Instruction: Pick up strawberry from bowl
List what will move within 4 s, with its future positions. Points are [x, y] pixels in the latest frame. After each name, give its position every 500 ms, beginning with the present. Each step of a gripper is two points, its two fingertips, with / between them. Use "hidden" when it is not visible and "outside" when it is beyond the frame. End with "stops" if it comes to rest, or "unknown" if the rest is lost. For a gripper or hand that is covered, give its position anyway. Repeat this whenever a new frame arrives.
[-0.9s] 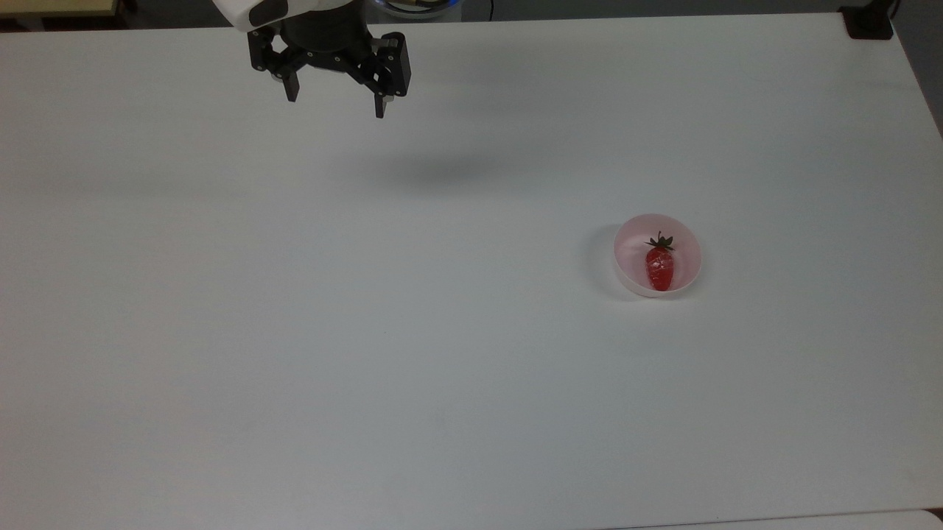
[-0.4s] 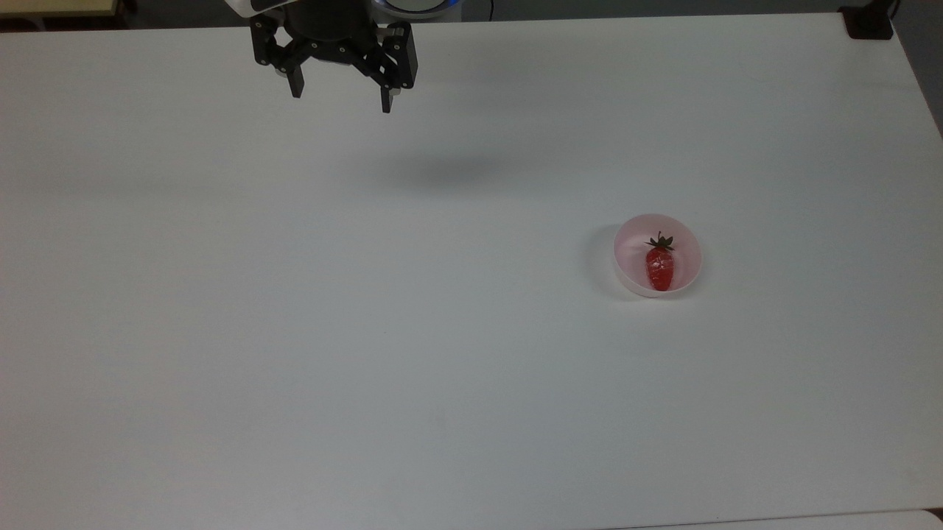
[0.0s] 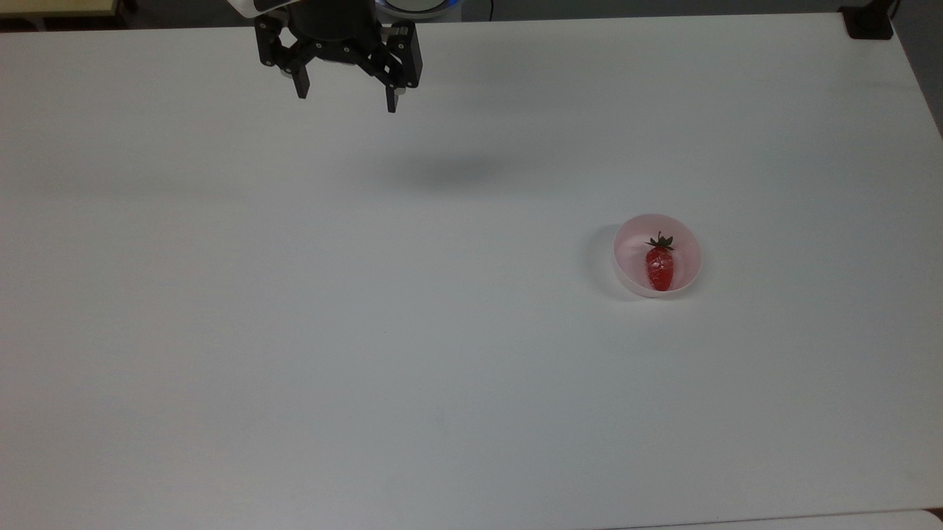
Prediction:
red strawberry: [660, 264] [660, 264] [660, 264] [660, 264] [659, 265] [657, 261] [617, 195] [479, 147] hidden
robot gripper: [302, 97]/[392, 112] [443, 126]/[530, 122] [597, 207]/[674, 204] [632, 266]/[693, 267] [629, 275]/[678, 275] [639, 270]/[671, 268] [600, 200]/[632, 197] [455, 148]/[486, 145] [438, 138]/[467, 135]

